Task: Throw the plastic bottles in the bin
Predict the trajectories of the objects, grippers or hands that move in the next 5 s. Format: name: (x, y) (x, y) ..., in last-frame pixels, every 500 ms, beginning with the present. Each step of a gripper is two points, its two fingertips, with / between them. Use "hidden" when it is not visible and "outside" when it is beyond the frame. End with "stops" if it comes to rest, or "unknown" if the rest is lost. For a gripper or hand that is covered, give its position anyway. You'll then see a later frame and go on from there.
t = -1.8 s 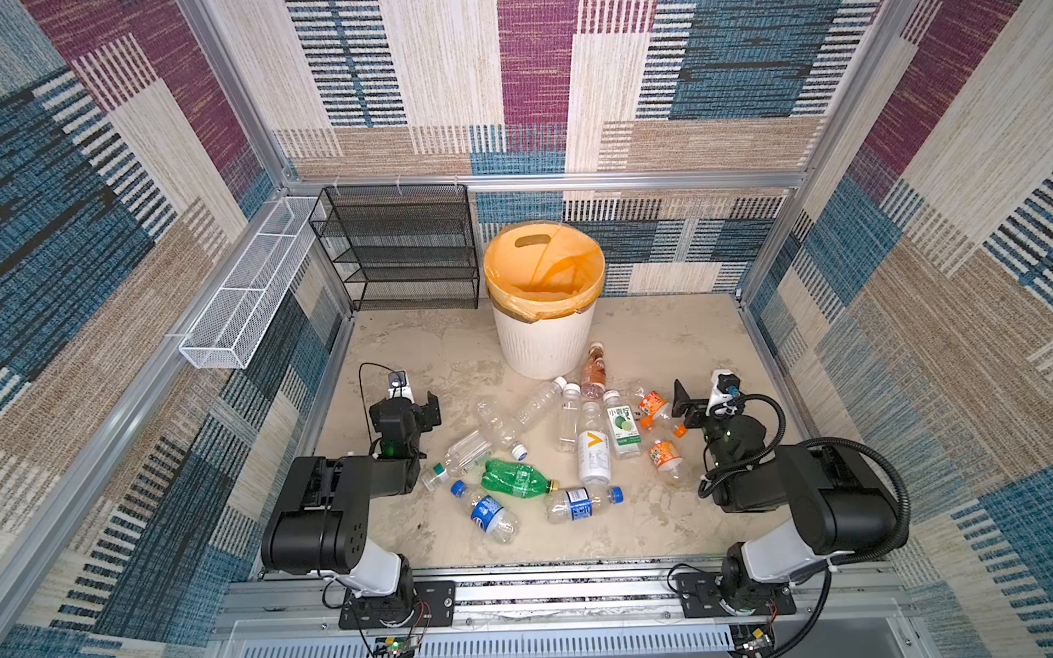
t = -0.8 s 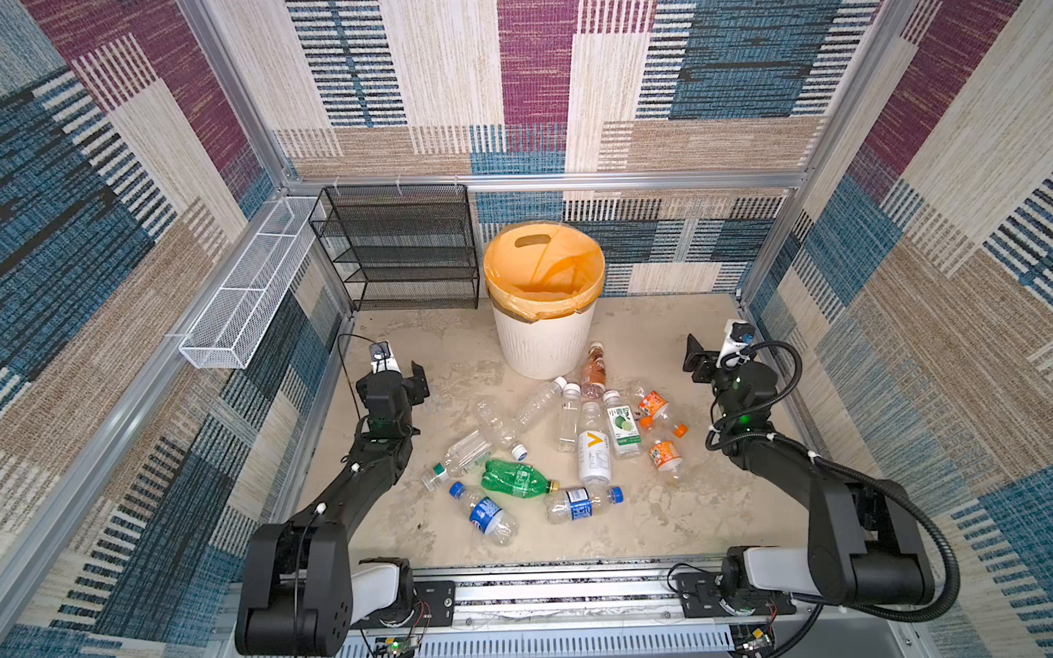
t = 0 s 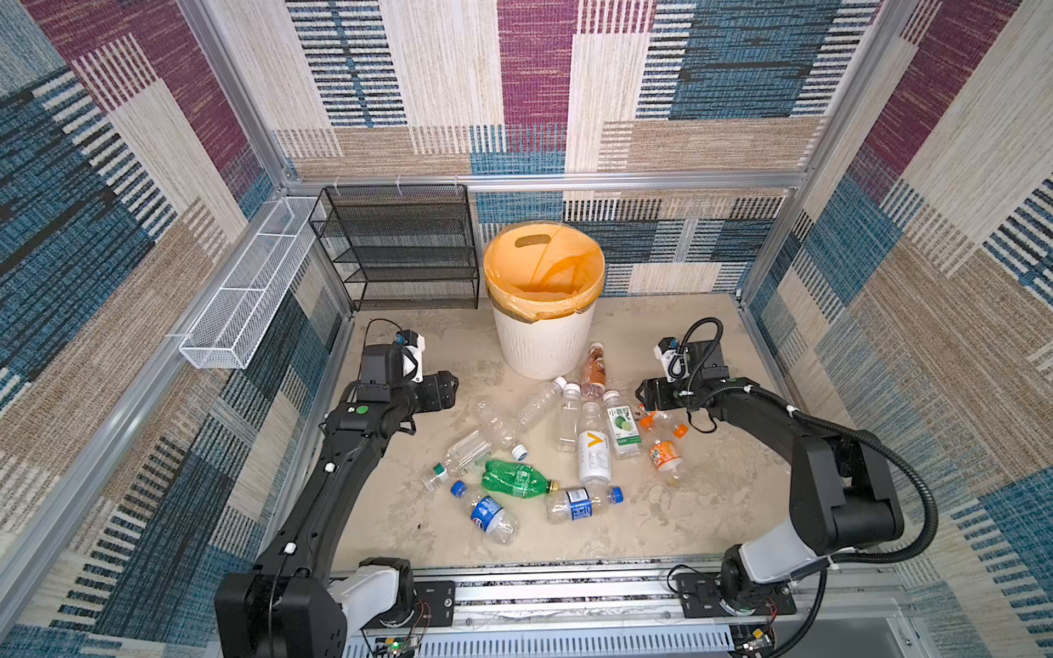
orange-capped bottle with orange label: (656, 408) (661, 405) (697, 371) (667, 270) (615, 178) hidden hidden hidden hidden hidden hidden
clear bottle with green neck band: (461, 456) (461, 456) (461, 456) (461, 456) (461, 456) (461, 456) (461, 456) (461, 456) (460, 456) (437, 447) (414, 432)
left gripper: (452, 373)/(451, 383) (460, 378)/(458, 388) (461, 378)/(459, 388) (466, 386)/(465, 397) (474, 398)/(472, 410) (479, 416)/(477, 432) (478, 433)/(471, 455) (470, 441)/(473, 465) (461, 449)/(476, 467) (434, 439)/(452, 446) (403, 414)/(423, 417)
right gripper: (635, 393)/(648, 382) (644, 401)/(661, 390) (682, 361)/(704, 359) (652, 257)/(682, 249) (614, 172)/(648, 163) (656, 232)/(679, 241) (659, 307)/(678, 314) (656, 324)/(675, 330) stops

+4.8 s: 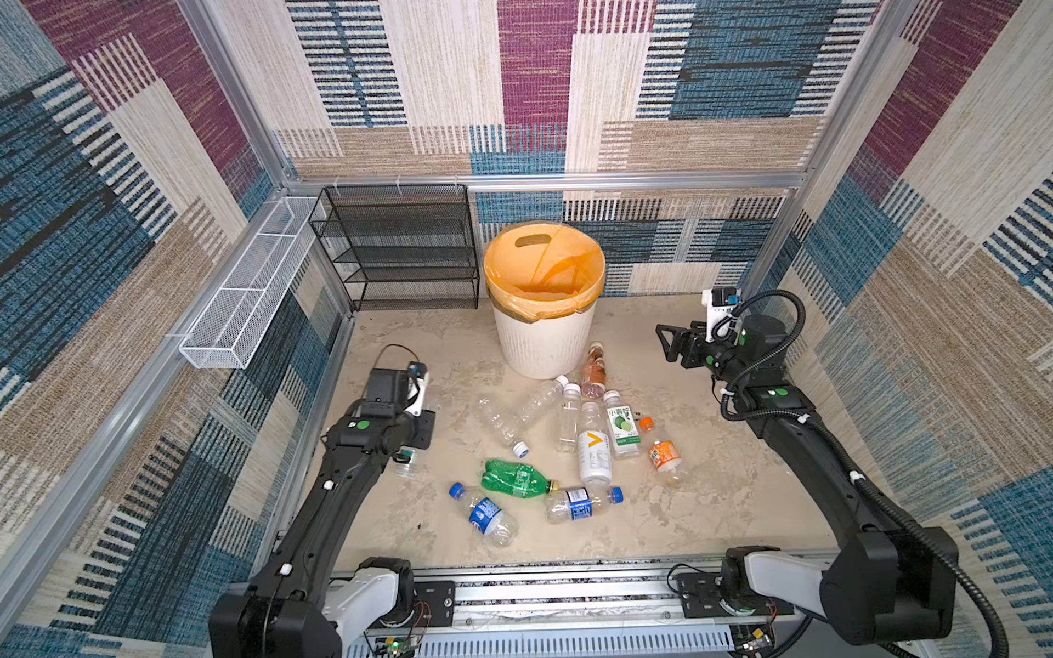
clear bottle with green neck band: (411, 438) (448, 393) (548, 285) hidden hidden hidden hidden hidden hidden hidden hidden
orange-capped bottle with orange label: (661, 451) (661, 451) (661, 451) (661, 451) (661, 451) (663, 454) (676, 421) (704, 305) (722, 201) hidden hidden
left gripper: (406, 424)/(429, 426) (415, 355)/(436, 359) (456, 189)/(484, 197) (425, 306)/(446, 313) (435, 369)/(455, 378) (438, 373)/(459, 380) (437, 375)/(457, 382) (436, 382)/(457, 386) (431, 406)/(455, 409) (427, 446)/(452, 454) (431, 475)/(457, 488)
right gripper: (656, 326)/(676, 329) (650, 330)/(671, 332) (647, 334)/(670, 335) (637, 360)/(657, 356) (641, 429)/(660, 414) (648, 457)/(666, 439) (658, 425)/(681, 416) (682, 309)/(716, 313) (658, 193)/(699, 199) (628, 232)/(657, 237) (655, 324)/(674, 327)

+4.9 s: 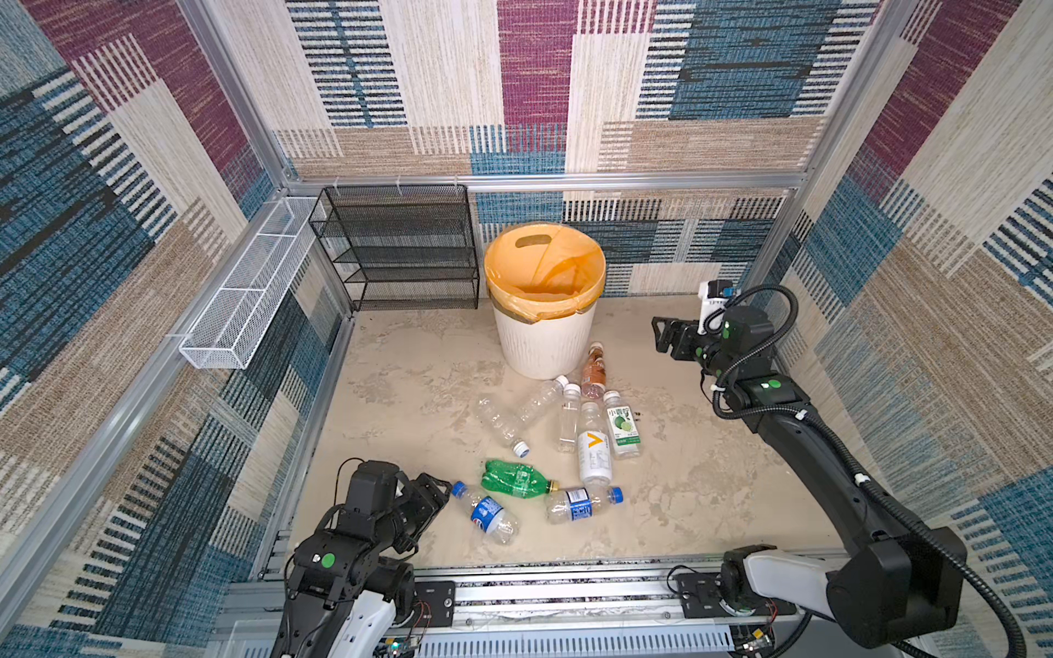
Pepsi bottle with blue cap: (485, 515) (485, 515) (484, 515) (455, 500) (432, 435) (483, 223) (539, 280) hidden hidden hidden hidden
bottle with green and white label: (622, 424) (622, 424) (622, 424) (622, 424) (622, 424) (622, 424) (622, 424) (622, 424) (623, 423) (628, 419) (637, 397)
left gripper: (426, 474)/(452, 485) (461, 485)/(484, 503) (484, 493)/(490, 517) (465, 483)/(467, 506) (437, 417)/(446, 435) (459, 207)/(479, 211) (427, 256)/(454, 264) (433, 349)/(455, 358) (434, 366)/(455, 375) stops
right gripper: (653, 319)/(673, 322) (665, 357)/(680, 354) (665, 365)/(680, 360) (666, 361)/(681, 356) (651, 365)/(668, 357) (631, 371)/(651, 363) (630, 370)/(650, 364) (616, 411)/(631, 399) (611, 422)/(630, 410) (614, 420)/(635, 412) (623, 399)/(645, 395)

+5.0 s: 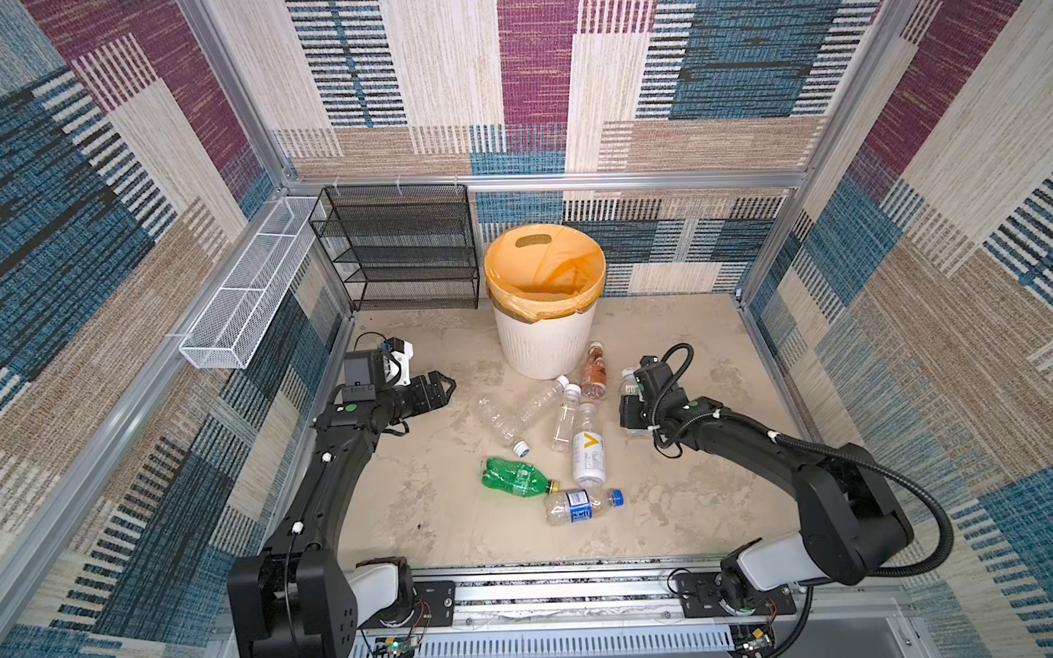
bottle with green and white label: (633, 403) (680, 319) (722, 254) hidden hidden hidden hidden hidden hidden hidden hidden
clear bottle with white cap: (502, 426) (502, 426) (502, 426) (502, 426) (502, 426) (502, 426) (501, 426) (498, 426) (487, 419) (444, 370) (397, 326)
left gripper: (436, 372)/(456, 382) (438, 375)/(459, 383) (438, 372)/(459, 381) (435, 381)/(458, 388) (460, 387)/(482, 396) (484, 392)/(504, 407) (488, 396)/(506, 411) (492, 401)/(505, 415) (480, 396)/(494, 408) (433, 362)/(451, 357) (377, 325)/(415, 328)
right gripper: (620, 405)/(642, 400) (658, 326)/(688, 331) (692, 259)/(736, 271) (625, 221)/(657, 230) (638, 271)/(661, 276) (655, 353)/(671, 351) stops

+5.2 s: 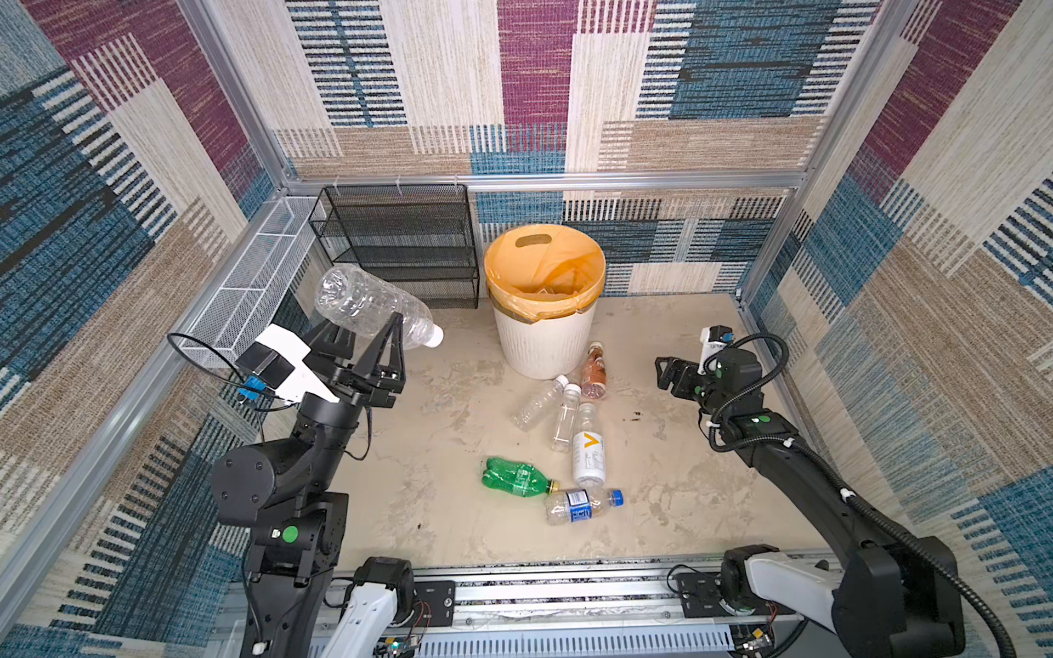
clear bottle with white cap: (375, 306) (431, 217) (553, 288) (550, 290) (550, 290) (550, 290) (550, 290) (550, 290) (550, 290) (550, 290) hidden
white-label bottle with yellow V: (589, 441) (589, 441) (589, 441) (589, 441) (589, 441) (600, 439) (632, 433) (676, 392) (622, 281) (528, 285) (543, 294)
left gripper: (350, 308)/(398, 314) (398, 199)/(432, 200) (475, 233)/(491, 231) (444, 302)/(458, 304) (448, 372)/(462, 382) (443, 367)/(459, 377) (445, 367)/(461, 377) (445, 366)/(463, 376) (444, 365)/(464, 374) (444, 365)/(466, 375) (497, 387)/(513, 398)
right gripper: (655, 359)/(673, 359) (655, 359)/(674, 359) (647, 365)/(667, 363) (622, 389)/(641, 384) (573, 441)/(589, 428) (583, 443)/(606, 434) (615, 434)/(638, 428) (654, 389)/(679, 384) (627, 270)/(659, 267) (642, 225)/(673, 227) (648, 357)/(668, 350)

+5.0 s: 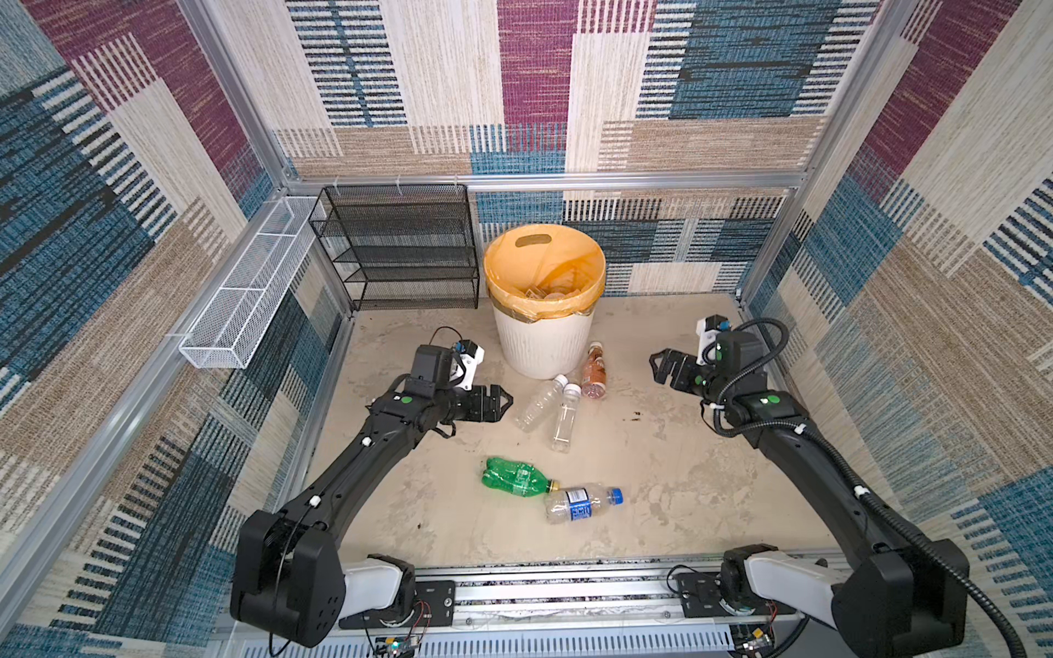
clear bottle with white cap: (540, 403) (540, 403) (540, 403) (539, 402) (533, 398) (512, 390) (478, 306) (489, 213) (541, 291) stops
left gripper: (497, 387)/(513, 398) (522, 393)/(533, 411) (535, 395)/(543, 416) (535, 399)/(545, 417) (525, 402)/(536, 415) (500, 407)/(516, 414) (467, 337)/(495, 338) (467, 234)/(501, 232) (482, 260)/(503, 255) (455, 349)/(471, 351) (459, 354)/(476, 357)
right gripper: (648, 357)/(668, 350) (650, 375)/(668, 368) (654, 376)/(672, 371) (655, 380)/(673, 375) (652, 382)/(671, 376) (646, 384)/(665, 377) (645, 379)/(664, 371) (648, 377)/(666, 371) (652, 380)/(670, 375) (603, 417)/(621, 405) (576, 464)/(589, 443)

